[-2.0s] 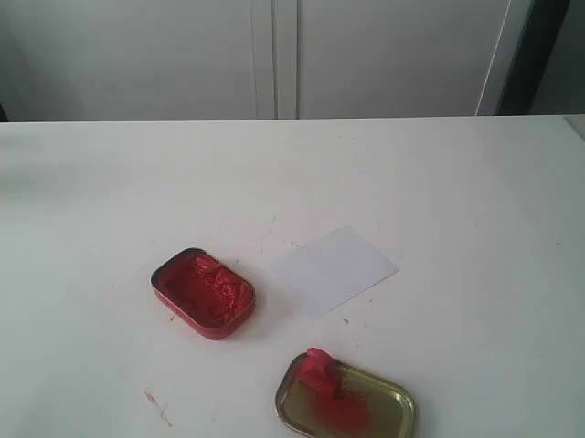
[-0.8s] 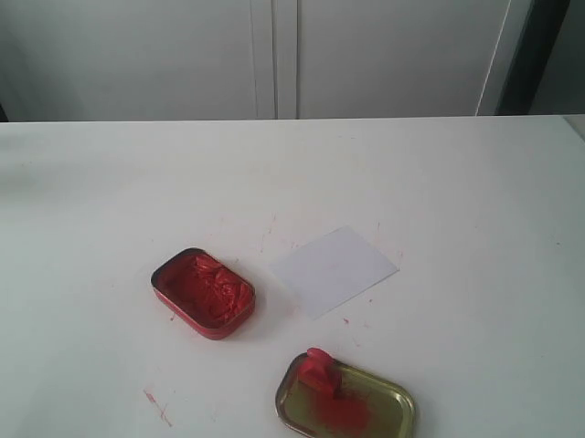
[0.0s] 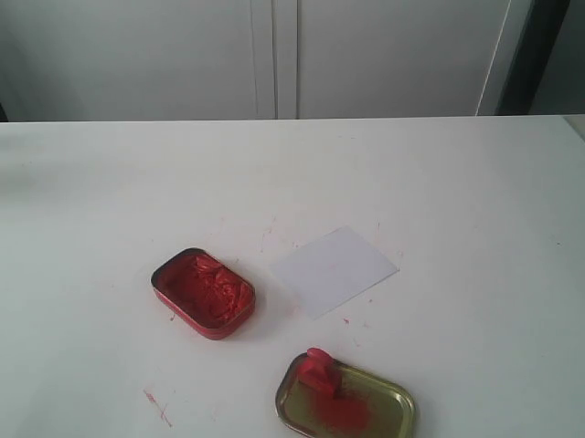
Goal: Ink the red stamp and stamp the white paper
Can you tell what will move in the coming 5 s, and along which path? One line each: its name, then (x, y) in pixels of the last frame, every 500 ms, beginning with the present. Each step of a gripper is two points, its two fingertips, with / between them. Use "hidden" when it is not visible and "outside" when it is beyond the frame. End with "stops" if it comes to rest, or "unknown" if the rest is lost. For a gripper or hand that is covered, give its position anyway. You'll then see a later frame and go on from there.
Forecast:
robot's right gripper: outside outside outside outside (561, 250)/(561, 250) (488, 260)/(488, 260) (405, 285)/(405, 285) (323, 337)/(323, 337) (313, 361)/(329, 335) (304, 362)/(326, 328) (307, 378)/(328, 344)

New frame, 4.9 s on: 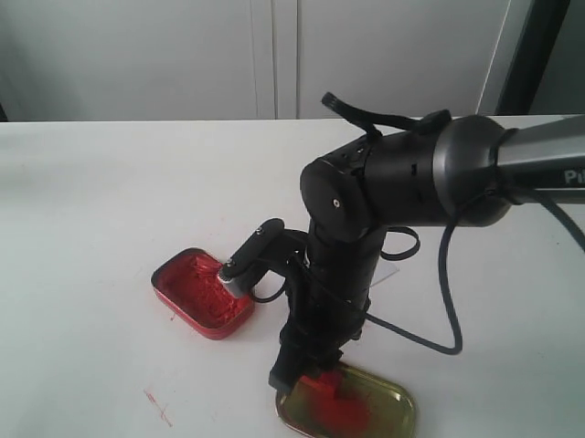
red stamp: (319, 371) (319, 371) (319, 371) (319, 371) (318, 357) (304, 335) (271, 303) (227, 283) (205, 279) (208, 285) (210, 288)
robot's right gripper: (307, 376)/(328, 342) (309, 379)/(328, 348) (308, 382)/(327, 354) (315, 372)/(321, 363) (311, 357)/(317, 348) (303, 345)/(309, 336) (267, 300)/(275, 293) (226, 267)/(234, 261) (195, 278)/(203, 273) (200, 283)/(209, 278) (210, 295)/(218, 290)

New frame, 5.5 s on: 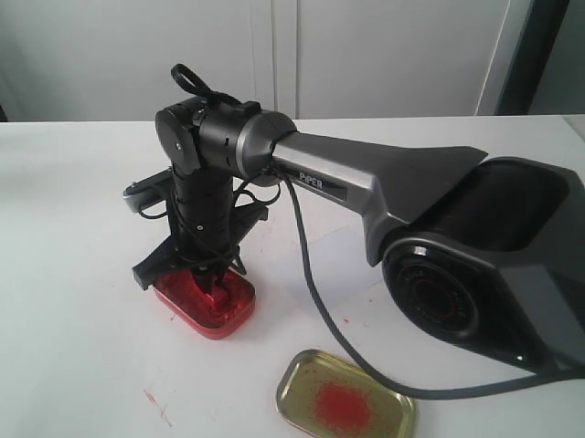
red stamp: (213, 290) (213, 290) (213, 290) (217, 289) (223, 287) (220, 287) (213, 287) (218, 263) (263, 268) (314, 256) (327, 255)
robot's right gripper: (213, 302)/(220, 297) (211, 307)/(218, 302) (206, 296)/(214, 291) (210, 288)/(218, 284) (214, 281)/(223, 278) (213, 283)/(222, 281) (206, 278)/(215, 277) (208, 255)/(217, 254) (262, 265)/(271, 262) (306, 254)/(314, 251) (323, 245)/(331, 243)

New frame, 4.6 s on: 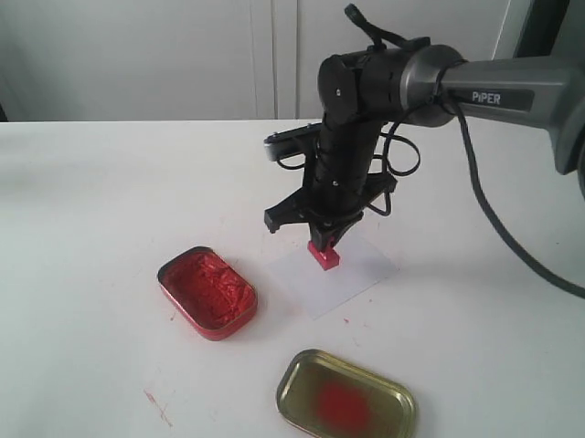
red stamp: (324, 252) (327, 256) (331, 260) (335, 263) (335, 263) (335, 263) (341, 265) (337, 262) (333, 263) stops
robot's right gripper: (315, 248)/(323, 245) (324, 251)/(332, 248) (328, 257)/(336, 255) (333, 273)/(341, 270) (333, 275)/(341, 272) (331, 264)/(339, 261) (335, 261)/(343, 258) (333, 252)/(341, 250) (325, 259)/(333, 259) stops

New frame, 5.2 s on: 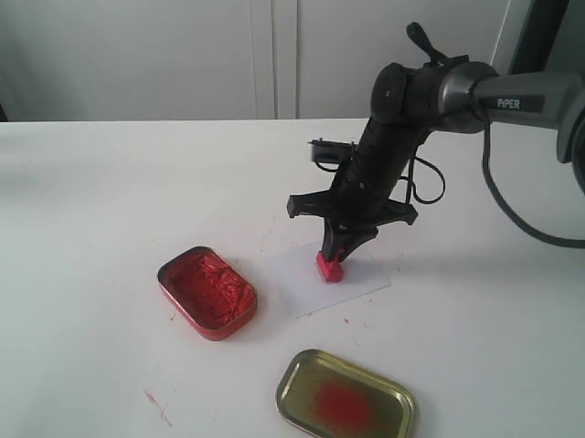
red stamp: (330, 265) (325, 250) (315, 235) (301, 222) (288, 209) (282, 210) (288, 217) (297, 220) (302, 222) stops
robot's right gripper: (323, 259)/(331, 259) (319, 241)/(327, 242) (308, 229)/(316, 230) (268, 202)/(275, 206) (284, 199)/(289, 204) (278, 204)/(283, 210) (287, 213)/(292, 218) (286, 189)/(307, 209) (319, 185)/(342, 201) (331, 201)/(332, 201) (332, 214)/(332, 214)

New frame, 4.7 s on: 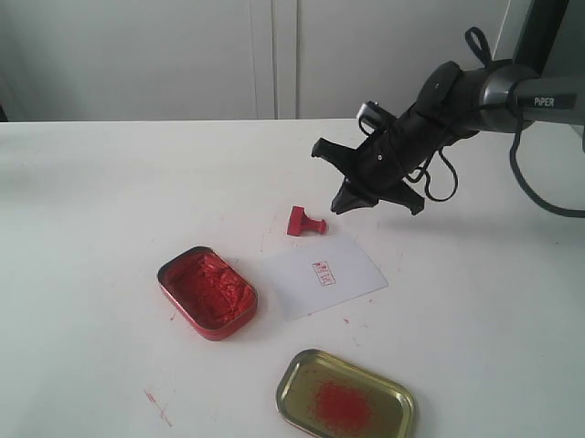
robot's right gripper: (332, 210)/(332, 210) (340, 211)/(340, 211) (371, 230)/(371, 230) (401, 239)/(401, 239) (432, 230)/(432, 230) (512, 257)/(512, 257) (531, 247)/(531, 247) (560, 233)/(560, 233) outside outside outside

